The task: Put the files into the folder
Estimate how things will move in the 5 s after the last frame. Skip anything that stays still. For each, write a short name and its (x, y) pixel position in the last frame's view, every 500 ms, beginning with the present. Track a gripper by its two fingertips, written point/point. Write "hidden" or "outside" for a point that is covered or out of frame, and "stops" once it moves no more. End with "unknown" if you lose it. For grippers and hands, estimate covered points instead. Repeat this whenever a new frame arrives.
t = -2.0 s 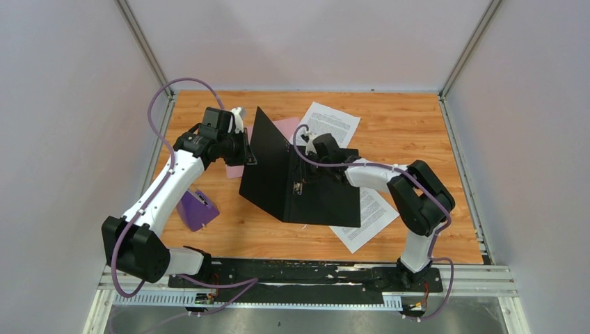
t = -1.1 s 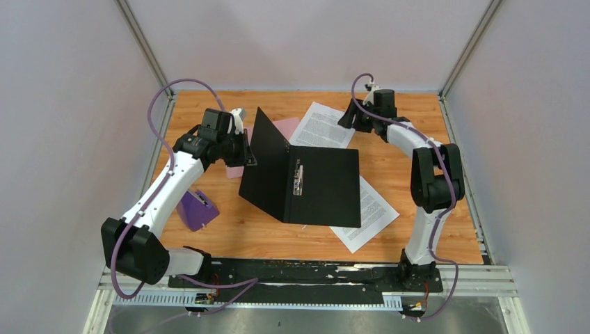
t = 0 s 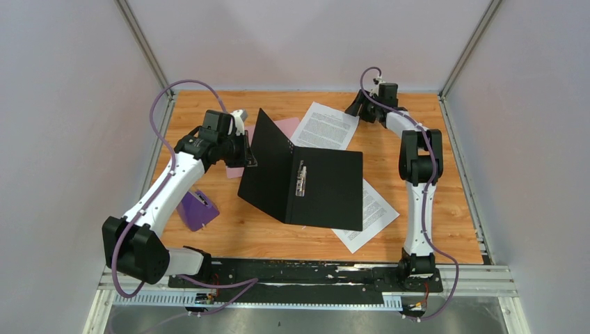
white printed sheet: (322, 134) (323, 134) (357, 125) (373, 125) (349, 164) (349, 186) (355, 196) (344, 192) (338, 192) stops
robot's right gripper: (347, 112)/(357, 116) (350, 117)/(351, 117) (367, 88)/(367, 88) (351, 95)/(352, 95) (349, 141)/(350, 141) (365, 159)/(365, 159) (369, 160)/(370, 160) (362, 155)/(362, 155) stops

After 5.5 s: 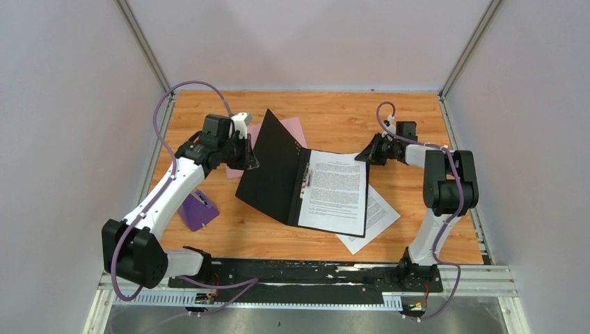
robot's right gripper: (356, 158)/(356, 158) (355, 159)/(356, 160) (357, 155)/(358, 156) (357, 156)/(359, 157) (356, 152)/(366, 159) (354, 150)/(366, 156) (314, 156)/(324, 157) (301, 156)/(312, 157) (297, 157)/(309, 158) (297, 159)/(308, 161) (295, 159)/(303, 160)

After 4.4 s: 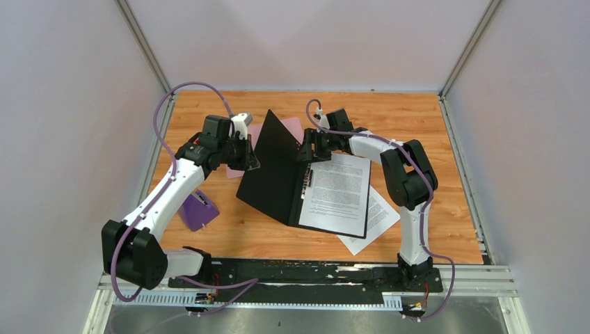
robot's right gripper: (297, 159)/(309, 160) (296, 159)/(304, 160) (293, 172)/(300, 172) (299, 167)/(305, 168) (297, 178)/(301, 179) (298, 181)/(301, 181) (299, 184)/(301, 185) (300, 186)/(302, 186) (302, 193)/(304, 192) stops

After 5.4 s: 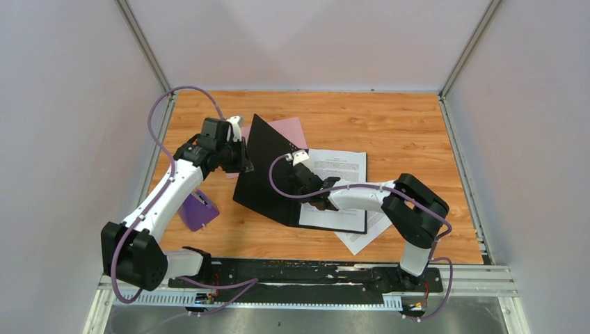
robot's left gripper: (249, 167)/(251, 167) (243, 146)/(251, 145) (278, 164)/(282, 163) (293, 171)/(296, 170) (300, 179)/(303, 178) (302, 181)/(306, 180) (304, 182)/(305, 182) stops

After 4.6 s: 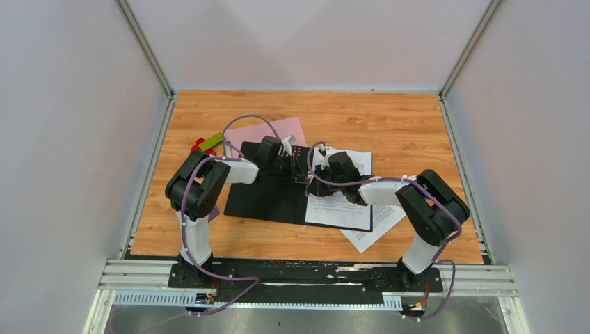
red folder with black interior: (301, 186) (301, 186) (300, 185) (300, 185) (300, 185) (303, 187) (304, 188) (304, 188) (304, 188) (306, 187) (312, 180)
robot's left gripper: (307, 184)/(307, 184) (307, 184)/(308, 183) (306, 183)/(307, 183) (307, 183)/(309, 182) (307, 183)/(309, 182) (307, 184)/(312, 183) (253, 163)/(267, 161) (225, 177)/(244, 174) (227, 186)/(246, 183) (235, 185)/(251, 182) (253, 163)/(264, 158)
robot's right gripper: (308, 190)/(308, 190) (307, 190)/(308, 190) (306, 189)/(307, 189) (306, 189)/(307, 189) (306, 188)/(307, 188) (311, 188)/(312, 188) (316, 178)/(324, 177) (325, 177)/(336, 177) (354, 178)/(373, 182) (355, 184)/(373, 188) (353, 179)/(371, 183)

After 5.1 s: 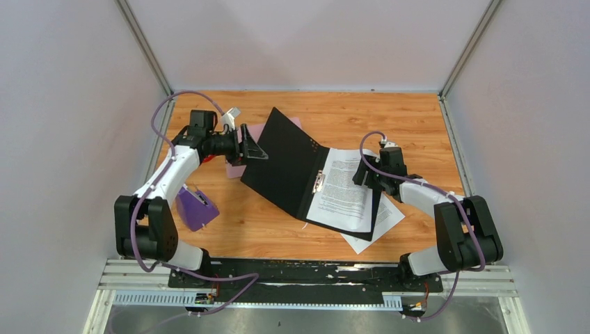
red folder with black interior: (313, 178) (334, 183) (343, 187) (345, 192) (347, 190) (354, 185) (369, 172) (375, 168) stops
robot's left gripper: (258, 161)/(268, 156) (303, 162)/(310, 160) (321, 171)/(330, 170) (300, 182)/(314, 184) (248, 155)/(266, 159) (251, 174)/(265, 175) (274, 182)/(285, 182) (291, 185)/(301, 185) (299, 182)/(308, 181) (308, 188)/(316, 186) (318, 189)/(325, 186)
robot's right gripper: (353, 179)/(371, 183) (351, 170)/(370, 174) (367, 148)/(386, 154) (358, 170)/(374, 175) (305, 223)/(318, 207) (307, 210)/(313, 202) (332, 184)/(337, 180) (328, 178)/(334, 175) (335, 196)/(341, 195) (338, 204)/(344, 204) (338, 205)/(343, 205)

